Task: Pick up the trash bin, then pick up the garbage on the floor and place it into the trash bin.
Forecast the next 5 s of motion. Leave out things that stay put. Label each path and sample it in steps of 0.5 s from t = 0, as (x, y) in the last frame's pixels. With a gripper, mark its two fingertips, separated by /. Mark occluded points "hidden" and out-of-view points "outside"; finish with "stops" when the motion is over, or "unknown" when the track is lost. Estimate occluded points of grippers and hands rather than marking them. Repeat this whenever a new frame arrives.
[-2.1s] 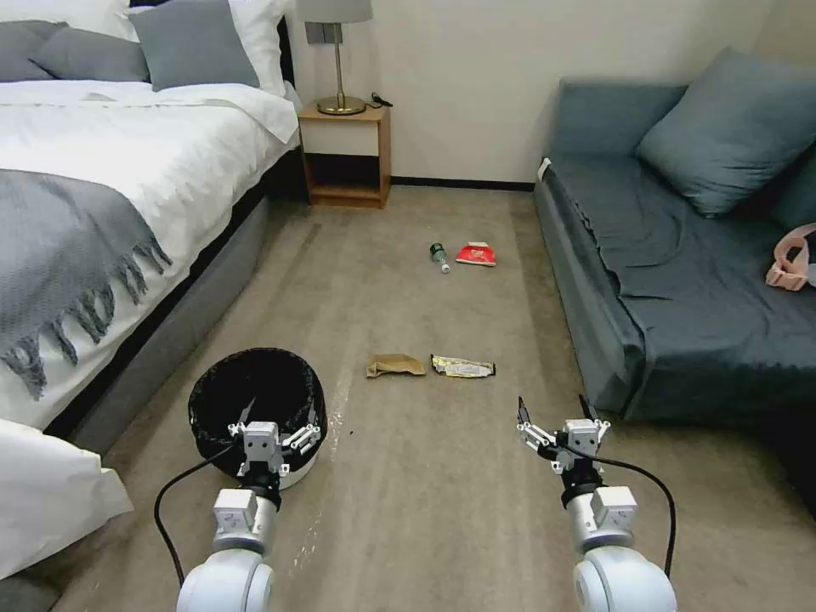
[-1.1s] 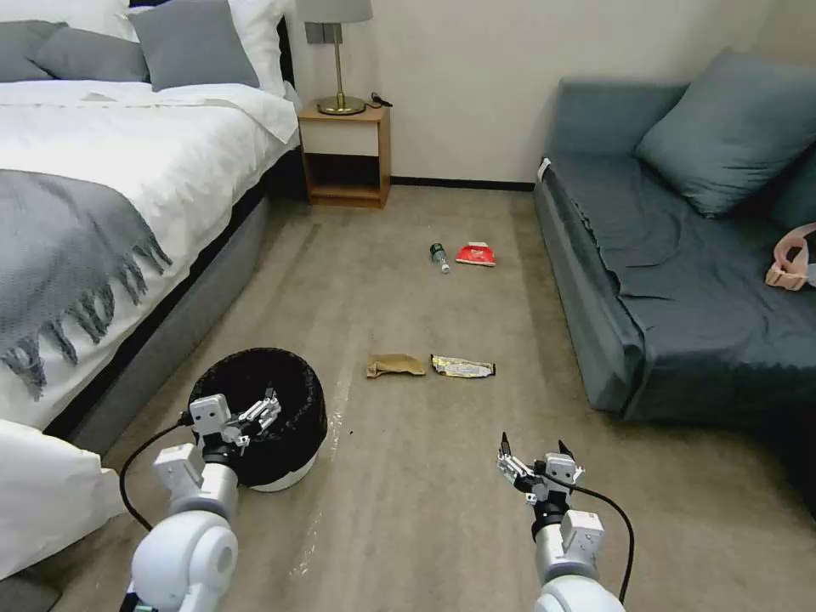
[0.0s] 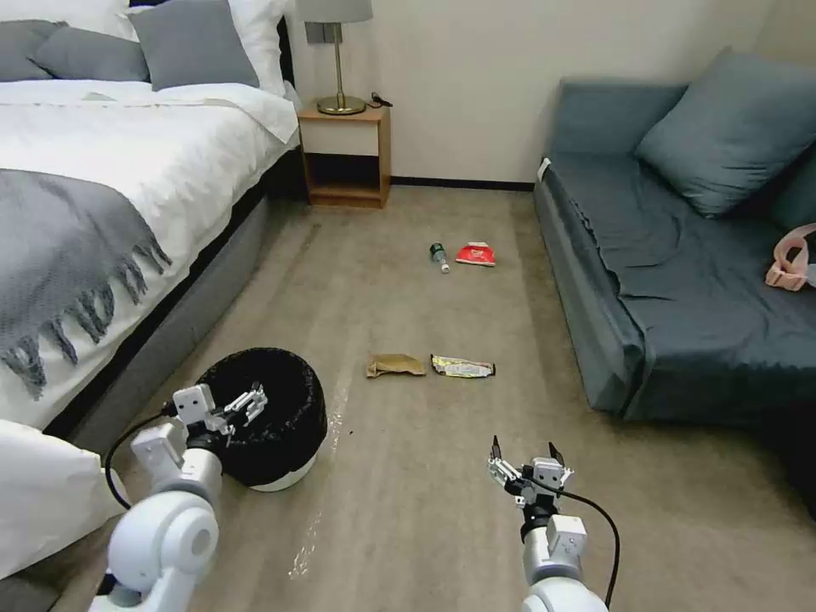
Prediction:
trash bin with black liner: (258, 418) (258, 418) (258, 418) (258, 418) (258, 418) (258, 418) (258, 417) (242, 391) (214, 361) (210, 360) (207, 358)
robot's left gripper: (205, 399)/(261, 382) (176, 364)/(230, 345) (158, 383)/(210, 362) (168, 413)/(217, 391) (177, 427)/(218, 408) (195, 421)/(210, 414) (200, 404)/(202, 403) (180, 367)/(183, 367) (148, 340)/(151, 340) (135, 324)/(138, 324) (139, 339)/(142, 339)
robot's right gripper: (550, 448)/(496, 441) (553, 451)/(499, 444) (553, 453)/(499, 445) (555, 457)/(501, 449) (553, 461)/(499, 454) (550, 464)/(496, 457) (573, 425)/(517, 422) (575, 423)/(520, 420) (581, 424)/(527, 418) (587, 428)/(533, 421) (584, 431)/(530, 424)

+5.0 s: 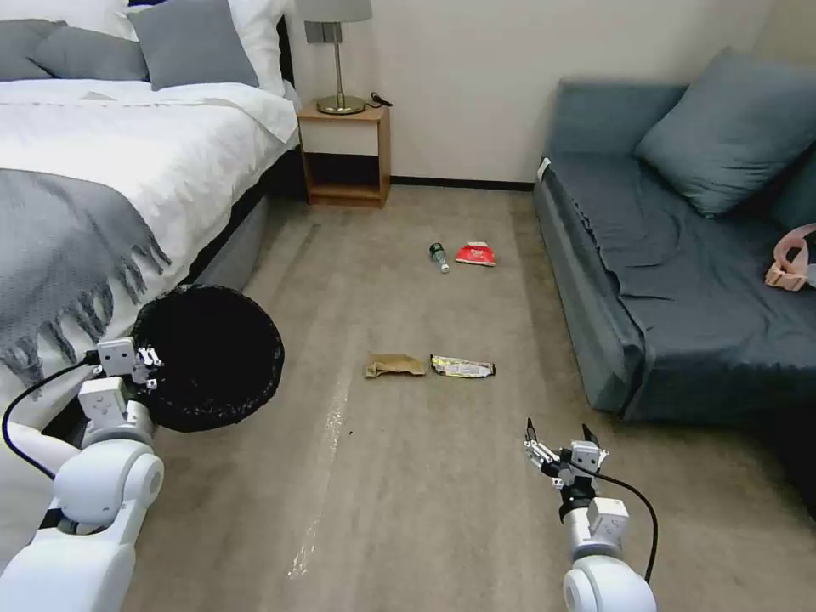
trash bin with black liner: (207, 358) (222, 373) (225, 375) (223, 375) (222, 377) (220, 379) (224, 378) (228, 380) (228, 380) (231, 387) (234, 390)
crumpled brown paper bag: (395, 366) (395, 378) (395, 394) (395, 415) (393, 440) (392, 464) (389, 495) (389, 527) (390, 537) stops
silver and yellow wrapper: (463, 367) (465, 379) (467, 395) (470, 415) (473, 439) (476, 463) (479, 493) (484, 523) (486, 533) stops
robot's left gripper: (139, 339)/(142, 339) (161, 359)/(164, 358) (158, 355)/(161, 355) (160, 355)/(163, 355) (162, 356)/(165, 356) (153, 357)/(156, 357) (159, 361)/(162, 360) (165, 363)/(168, 362) (166, 360)/(169, 359) (171, 372)/(174, 371) (171, 371)/(174, 371)
robot's right gripper: (584, 431)/(530, 424) (582, 432)/(528, 425) (582, 434)/(529, 428) (579, 438)/(526, 431) (575, 440)/(522, 434) (576, 443)/(523, 437) (574, 444)/(521, 439) (562, 439)/(510, 438) (543, 425)/(495, 436) (442, 435)/(410, 468) (390, 454)/(373, 501)

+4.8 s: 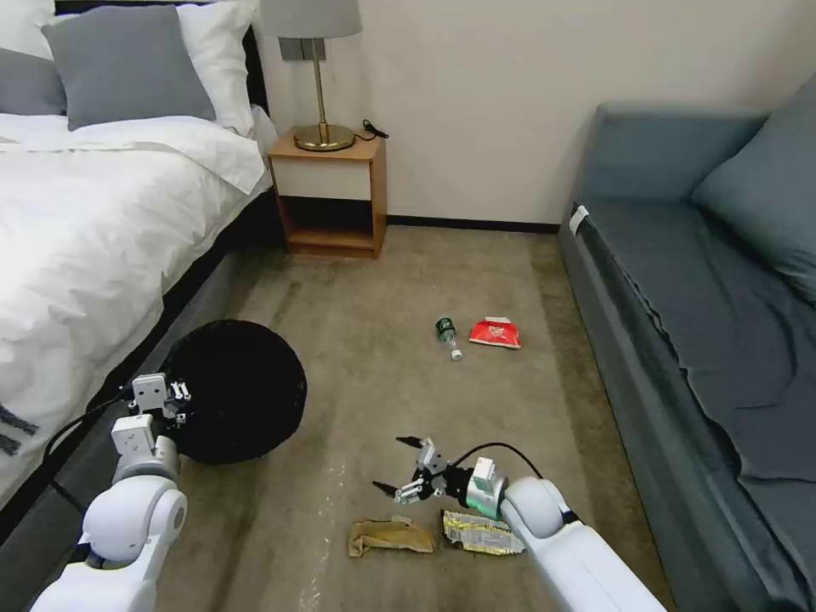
trash bin with black liner: (233, 391) (236, 388) (236, 389) (234, 393) (235, 397) (240, 402) (244, 408) (258, 421) (273, 418) (288, 413) (295, 412)
crumpled brown paper bag: (390, 537) (390, 537) (392, 538) (394, 540) (394, 542) (396, 542) (404, 482) (405, 396) (347, 373) (312, 365) (301, 379)
robot's left gripper: (171, 371)/(174, 371) (173, 368)/(175, 367) (166, 370)/(169, 369) (166, 374)/(169, 374) (171, 378)/(173, 378) (175, 385)/(178, 384) (183, 390)/(185, 389) (196, 400)/(198, 400) (215, 399)/(218, 398) (235, 389)/(238, 389) (245, 389)/(248, 389)
robot's right gripper: (398, 443)/(375, 486) (384, 487)/(372, 536) (380, 506)/(371, 554) (388, 520)/(382, 561) (390, 534)/(389, 545) (392, 545)/(392, 546) (399, 483)/(399, 484) (411, 386)/(411, 386) (346, 369)/(346, 369) (302, 355)/(301, 355) (297, 373)/(297, 373)

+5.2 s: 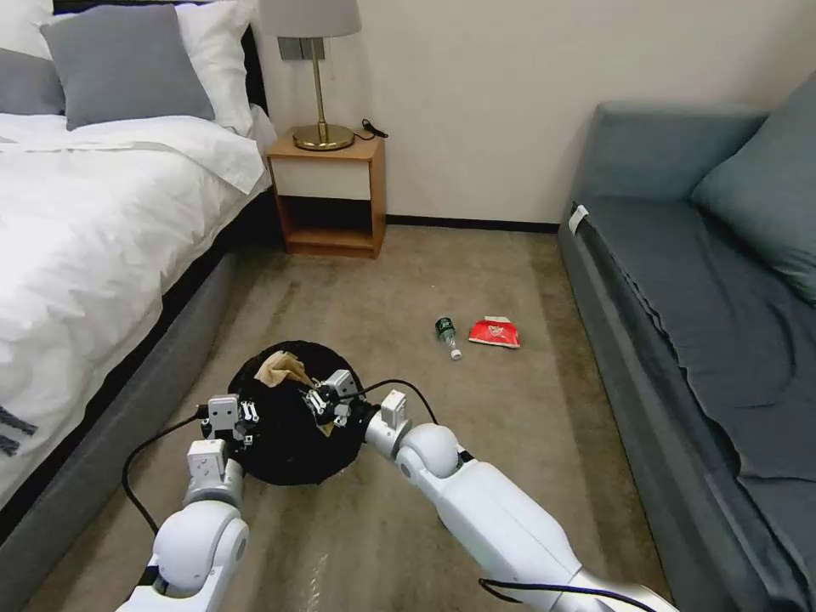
crumpled brown paper bag: (297, 386) (303, 399) (310, 416) (309, 420) (298, 430) (287, 429) (281, 429) stops
robot's left gripper: (242, 389)/(245, 389) (239, 385)/(241, 385) (240, 390)/(242, 390) (251, 392)/(253, 392) (250, 392)/(252, 392) (235, 387)/(238, 387) (233, 385)/(235, 385) (226, 389)/(228, 389) (226, 391)/(229, 391) stops
robot's right gripper: (293, 382)/(291, 384) (302, 379)/(280, 398) (327, 373)/(292, 406) (337, 344)/(299, 373) (353, 338)/(316, 366) (442, 372)/(409, 400) (520, 410)/(488, 441) (519, 476)/(492, 516) (517, 506)/(493, 548) (516, 511)/(492, 551) (519, 518)/(495, 557)

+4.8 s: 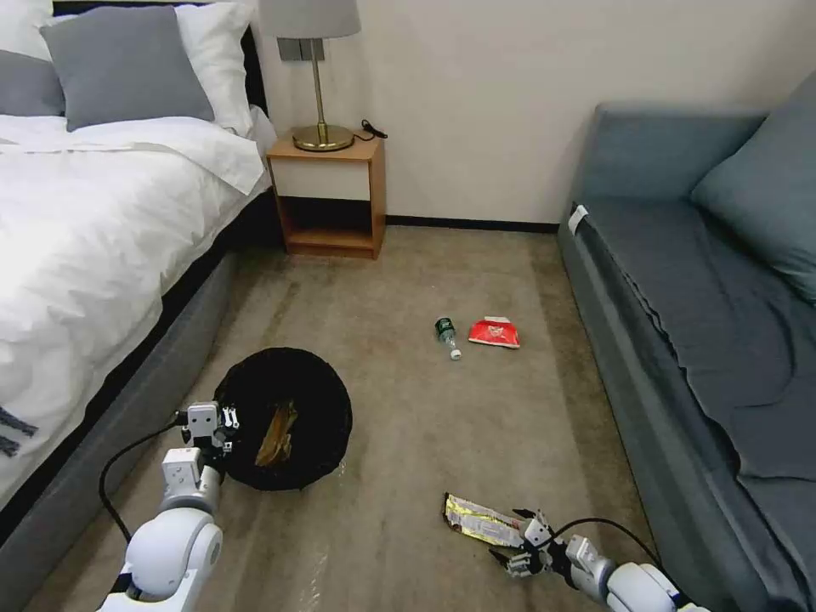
silver and yellow wrapper: (488, 523) (488, 523) (486, 524) (483, 521) (479, 519) (476, 463) (445, 358) (356, 300) (285, 316) (269, 358) (286, 379)
robot's right gripper: (517, 513)/(493, 552) (524, 522)/(501, 561) (519, 522)/(501, 554) (509, 531)/(503, 542) (507, 536)/(507, 536) (503, 480)/(503, 481) (473, 378)/(472, 378) (385, 299)/(384, 299) (304, 346)/(304, 346) (295, 393)/(295, 393) (316, 386)/(301, 406)

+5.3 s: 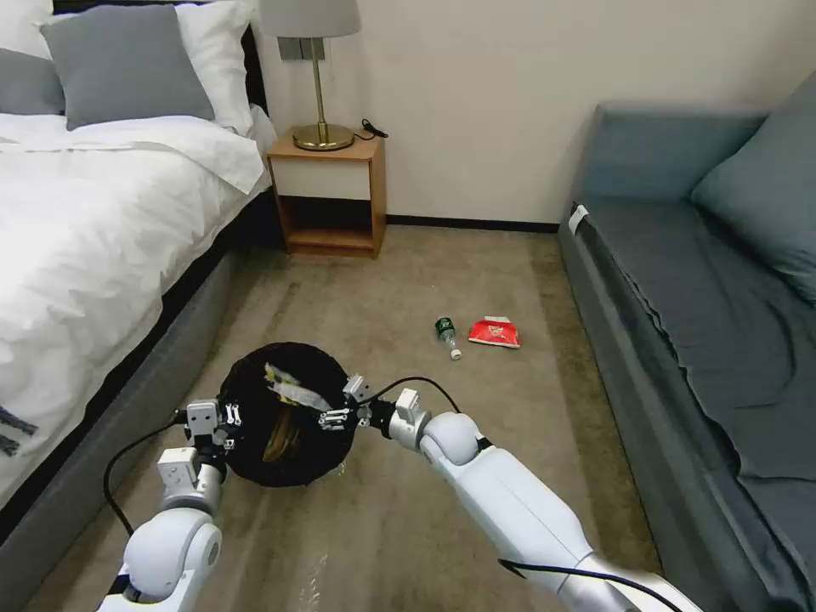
silver and yellow wrapper: (297, 390) (291, 409) (284, 427) (279, 425) (281, 426) (282, 428) stops
robot's right gripper: (329, 377)/(305, 409) (344, 364)/(312, 399) (401, 334)/(364, 353) (461, 346)/(424, 359) (509, 363)/(471, 372) (527, 372)/(489, 378) (537, 367)/(500, 372) (541, 371)/(503, 376) (540, 373)/(503, 378) (542, 376)/(505, 381) (545, 379)/(507, 384)

